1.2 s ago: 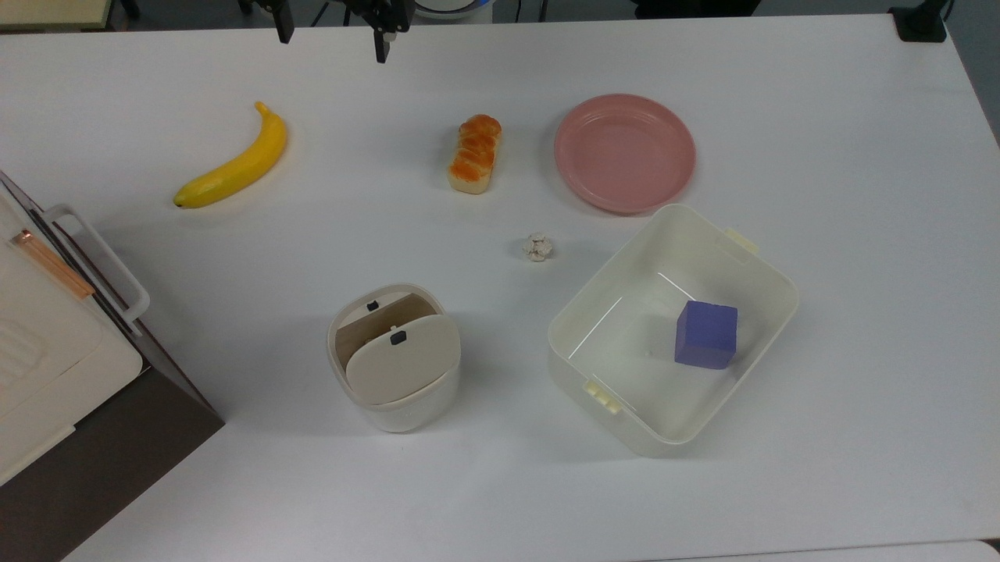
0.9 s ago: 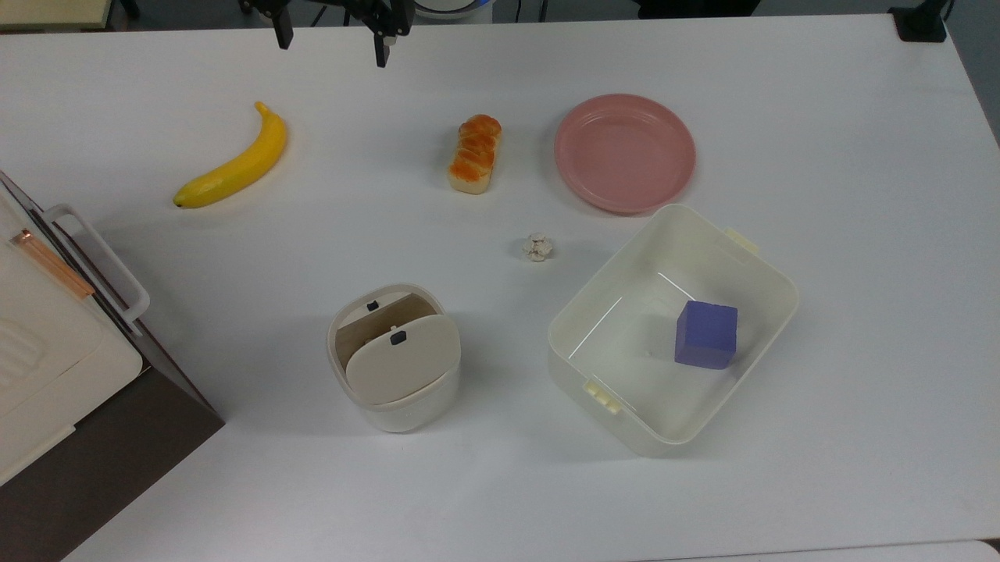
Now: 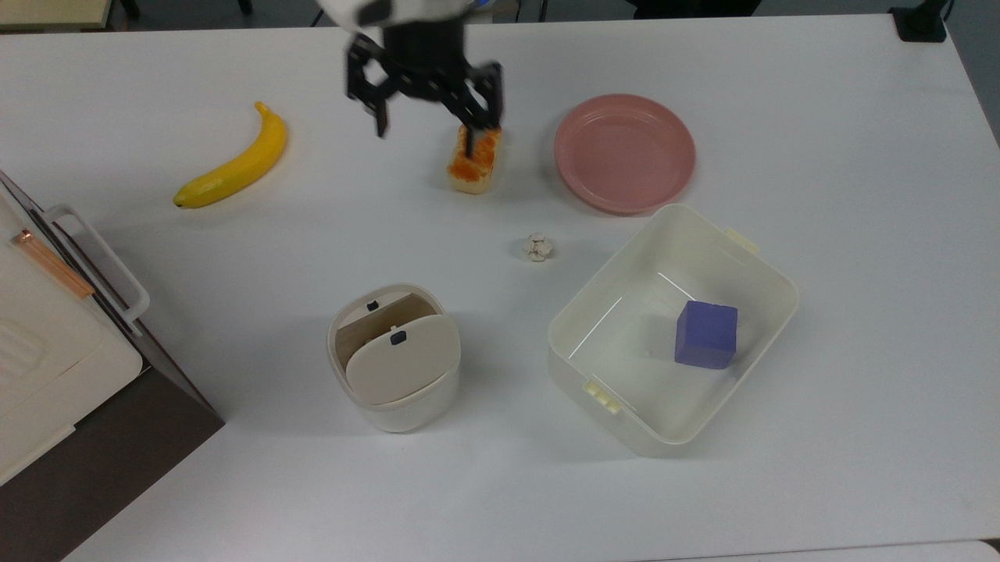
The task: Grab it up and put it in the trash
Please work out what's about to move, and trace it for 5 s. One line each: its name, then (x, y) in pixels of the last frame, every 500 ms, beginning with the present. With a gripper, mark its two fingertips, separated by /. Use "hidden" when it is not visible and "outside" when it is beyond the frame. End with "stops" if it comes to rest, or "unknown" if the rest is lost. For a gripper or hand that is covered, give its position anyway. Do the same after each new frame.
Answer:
small crumpled paper ball: (537, 247) (537, 247) (537, 247) (537, 247) (537, 247) (537, 248) (522, 257) (487, 262) (437, 252) (418, 268) (395, 270)
gripper: (384, 132)/(464, 149) (445, 181)/(508, 211) (476, 203)/(540, 230) (521, 214)/(582, 235) (517, 226)/(578, 247) (516, 240)/(560, 255) (527, 257)/(534, 259) (473, 275)/(480, 277) (427, 252)/(434, 254) (403, 276)/(410, 279) (366, 272)/(382, 280)

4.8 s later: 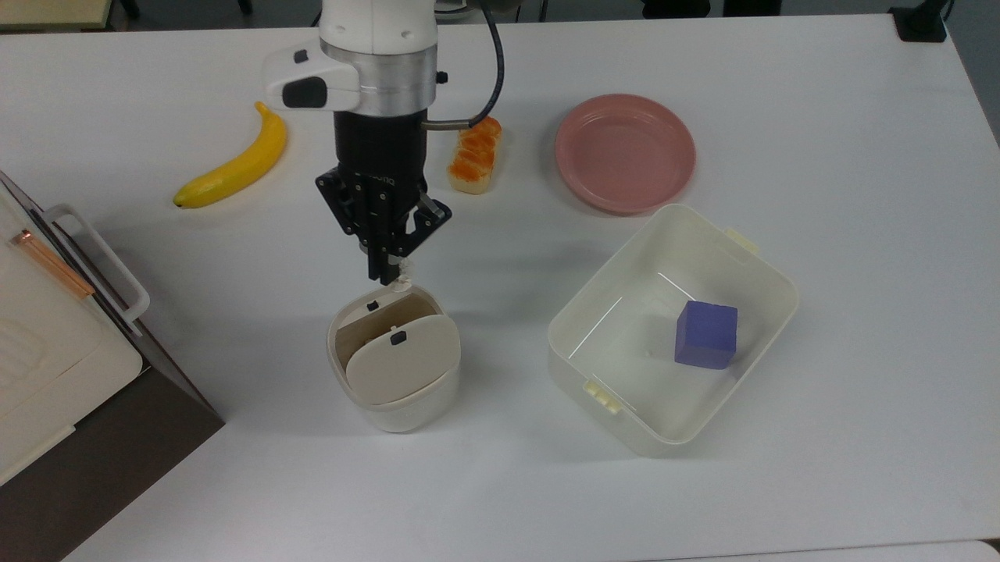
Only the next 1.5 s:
gripper: (380, 276)/(388, 279) (344, 258)/(401, 283) (343, 171)/(427, 189) (271, 19)/(361, 35)

